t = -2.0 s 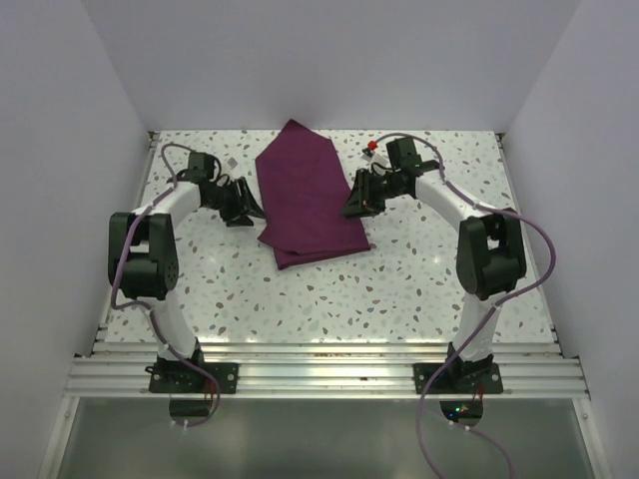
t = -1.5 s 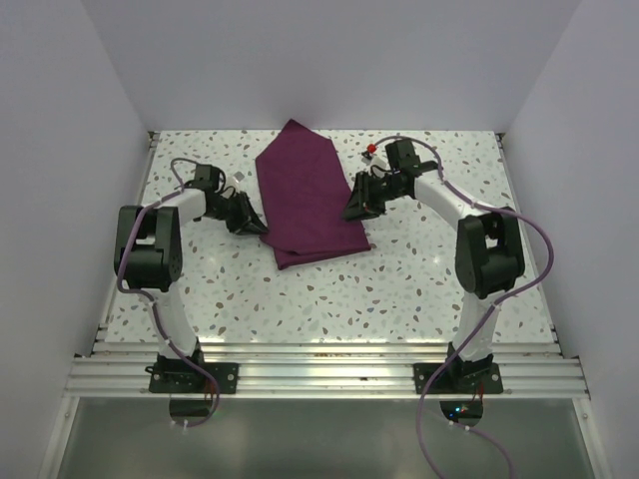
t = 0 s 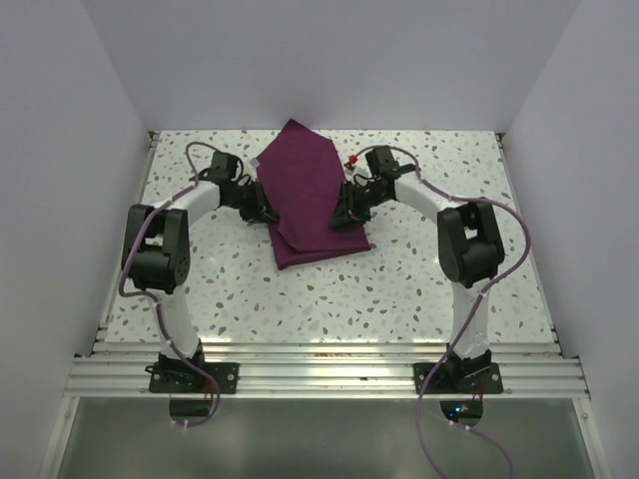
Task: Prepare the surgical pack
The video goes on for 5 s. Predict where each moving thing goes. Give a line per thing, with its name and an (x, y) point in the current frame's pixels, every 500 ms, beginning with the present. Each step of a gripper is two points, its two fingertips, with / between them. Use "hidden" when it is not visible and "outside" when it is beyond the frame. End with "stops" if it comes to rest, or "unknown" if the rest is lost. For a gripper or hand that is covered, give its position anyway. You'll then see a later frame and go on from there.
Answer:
robot's left gripper: (278, 220)/(279, 219) (268, 223)/(278, 218) (256, 228)/(266, 222) (259, 226)/(273, 219) (265, 231)/(278, 224) (271, 229)/(280, 225) (282, 224)/(282, 224) (278, 225)/(278, 225) (266, 226)/(274, 221) (265, 194)/(267, 193) (276, 187)/(278, 185)
robot's right gripper: (328, 228)/(333, 229) (315, 233)/(321, 235) (316, 233)/(322, 234) (316, 233)/(322, 234) (316, 233)/(322, 235) (316, 234)/(322, 235) (316, 234)/(322, 235) (317, 234)/(322, 236) (325, 211)/(330, 213) (330, 158)/(334, 159) (329, 178)/(329, 178)

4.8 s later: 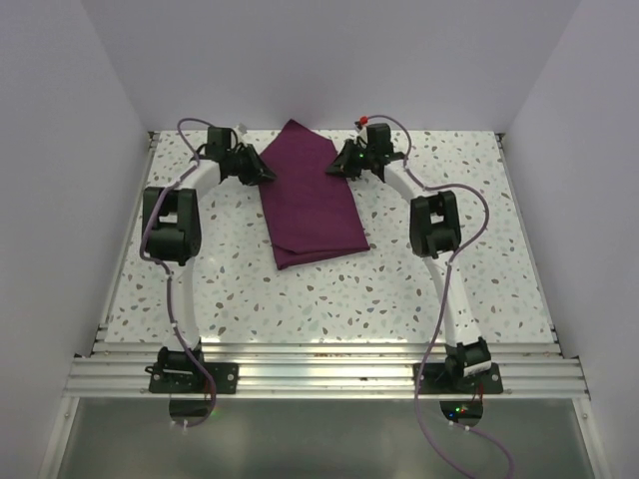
purple cloth drape: (309, 199) (311, 199) (311, 199) (310, 199) (310, 199) (310, 199) (310, 199) (310, 199) (310, 201) (313, 210) (317, 226)
robot's left gripper: (274, 179)/(276, 177) (279, 182)/(281, 180) (273, 192)/(276, 189) (273, 201)/(276, 198) (263, 189)/(269, 184) (254, 177)/(262, 170) (258, 166)/(264, 160) (264, 163)/(264, 163) (265, 164)/(265, 164) (265, 165)/(265, 165) (279, 199)/(279, 199)
robot's right gripper: (327, 171)/(327, 172) (338, 185)/(338, 185) (337, 182)/(337, 182) (340, 192)/(340, 192) (353, 177)/(356, 179) (333, 150)/(345, 157) (322, 148)/(333, 155) (327, 147)/(333, 152) (334, 154)/(334, 154) (339, 157)/(339, 157) (348, 177)/(348, 177)

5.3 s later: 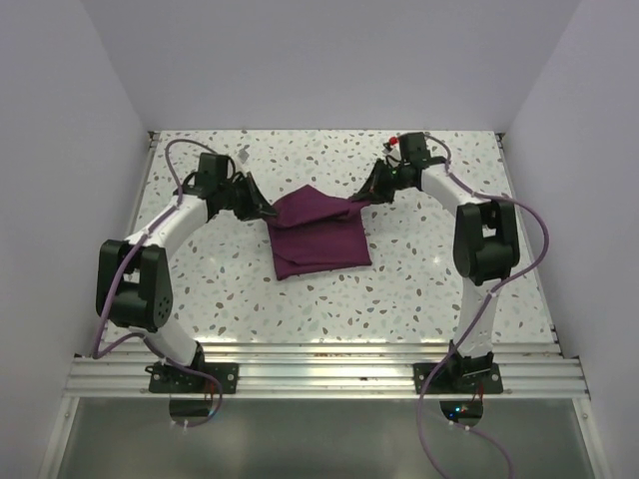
purple cloth drape: (318, 234) (319, 245) (319, 248) (318, 249) (318, 249) (318, 249) (318, 249) (318, 249) (318, 251) (317, 255) (319, 259)
robot's left gripper: (275, 213)/(275, 213) (275, 241)/(275, 241) (267, 249)/(278, 244) (263, 235)/(279, 231) (262, 216)/(277, 211) (260, 215)/(275, 210) (263, 217)/(277, 211) (262, 217)/(276, 211) (249, 205)/(262, 197) (249, 206)/(262, 198) (249, 211)/(262, 203)
robot's right gripper: (354, 201)/(354, 201) (357, 228)/(358, 229) (359, 232)/(369, 236) (338, 182)/(354, 185) (315, 196)/(328, 199) (305, 209)/(315, 211) (310, 212)/(316, 212) (314, 211)/(314, 211) (315, 212)/(315, 212) (330, 297)/(330, 297) (335, 303)/(337, 303)

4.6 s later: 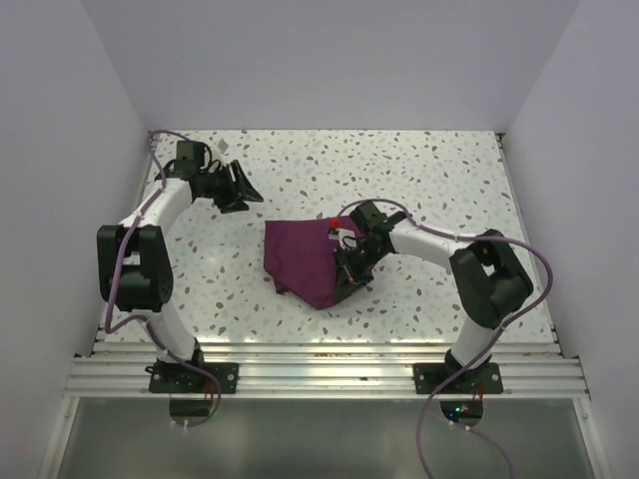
purple cloth drape: (318, 257) (320, 260) (321, 260) (321, 260) (321, 260) (321, 260) (321, 261) (321, 261) (312, 252) (301, 245) (298, 243)
robot's left gripper: (249, 206)/(262, 199) (250, 213)/(262, 205) (279, 217)/(283, 214) (283, 233)/(284, 231) (288, 222)/(291, 219) (298, 234)/(300, 231) (274, 249)/(277, 247) (263, 240)/(274, 237) (265, 234)/(280, 234) (294, 237)/(314, 242) (305, 252)/(324, 260)
robot's right gripper: (334, 300)/(334, 300) (335, 307)/(343, 306) (342, 230)/(343, 231) (361, 228)/(361, 228) (335, 215)/(336, 215) (321, 227)/(321, 227) (371, 219)/(371, 220) (385, 286)/(386, 286) (354, 276)/(355, 277) (347, 223)/(360, 235) (372, 247)/(391, 261)

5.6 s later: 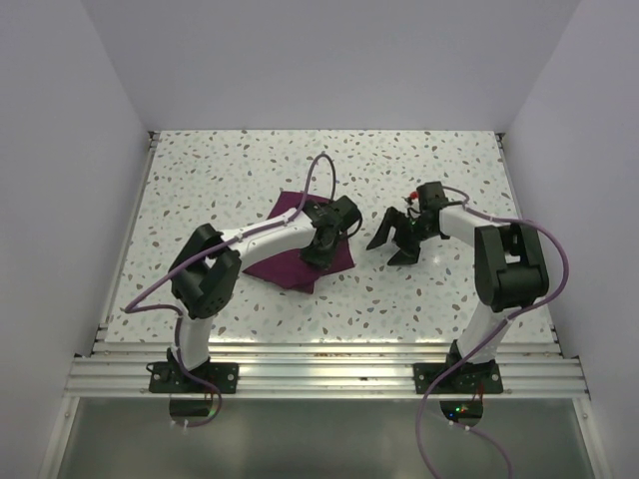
robot's left gripper: (311, 263)/(319, 266) (314, 262)/(314, 262) (312, 258)/(312, 258) (312, 257)/(312, 257) (315, 250)/(315, 250) (316, 248)/(325, 253) (310, 212)/(327, 217) (317, 224)/(321, 225) (325, 243)/(325, 243) (329, 257)/(329, 257) (322, 260)/(322, 260)
robot's right gripper: (368, 249)/(387, 263) (363, 255)/(373, 263) (346, 243)/(354, 250) (327, 246)/(328, 248) (304, 240)/(304, 240) (312, 242)/(313, 243) (343, 238)/(344, 240) (326, 223)/(327, 225) (345, 215)/(346, 216) (308, 208)/(309, 209) (314, 216)/(314, 217)

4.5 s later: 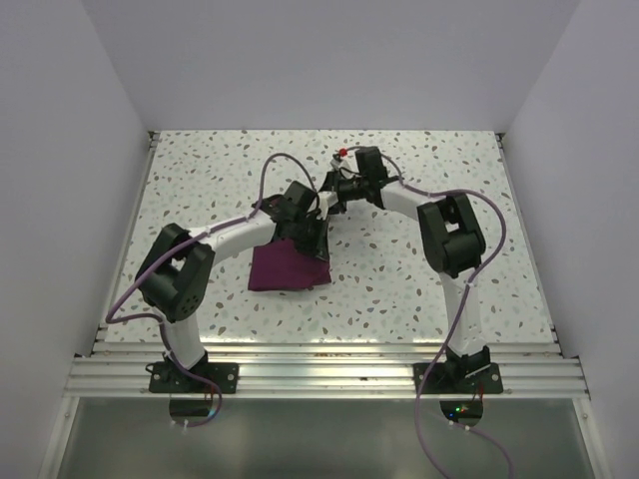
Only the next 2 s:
purple cloth drape: (291, 249) (288, 247) (283, 211) stops
robot's left gripper: (329, 258)/(329, 258) (321, 260)/(321, 260) (298, 247)/(298, 247) (281, 241)/(289, 241) (268, 240)/(288, 238)
robot's right gripper: (306, 210)/(307, 211) (315, 215)/(316, 216) (322, 208)/(323, 209) (334, 204)/(340, 208) (350, 242)/(376, 250)

